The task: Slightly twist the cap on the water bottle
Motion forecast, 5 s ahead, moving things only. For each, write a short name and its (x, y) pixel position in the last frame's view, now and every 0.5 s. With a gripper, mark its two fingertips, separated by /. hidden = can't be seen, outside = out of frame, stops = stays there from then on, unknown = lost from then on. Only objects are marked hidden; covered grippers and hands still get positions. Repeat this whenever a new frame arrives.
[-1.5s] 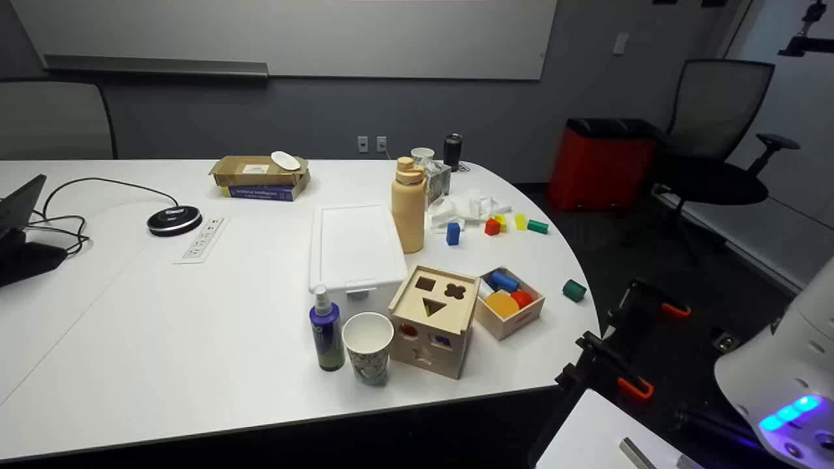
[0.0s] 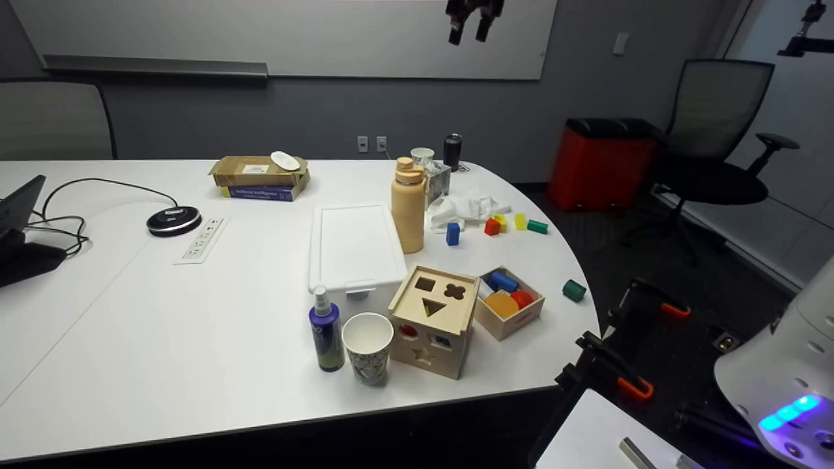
gripper: (477, 41)/(454, 44) (444, 91)/(425, 97) (430, 120)/(413, 127) (424, 145)/(408, 153) (417, 157)/(401, 166) (413, 160)/(400, 168) (407, 162)/(400, 167) (408, 162)/(402, 167) stops

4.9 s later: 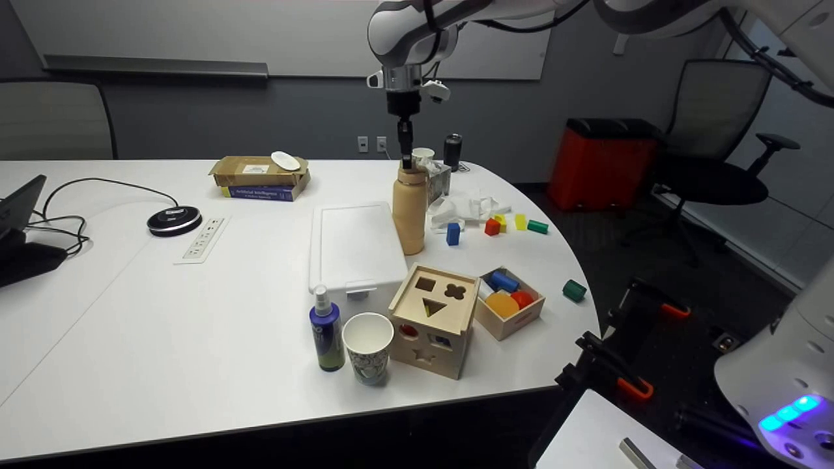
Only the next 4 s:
gripper: (407, 162)/(408, 168) (407, 163)/(410, 168) (404, 164)/(408, 169) (403, 163)/(406, 169) (397, 157)/(395, 164) (396, 155)/(392, 162) (396, 154)/(389, 161) (400, 146)/(385, 159) (397, 115)/(378, 128)

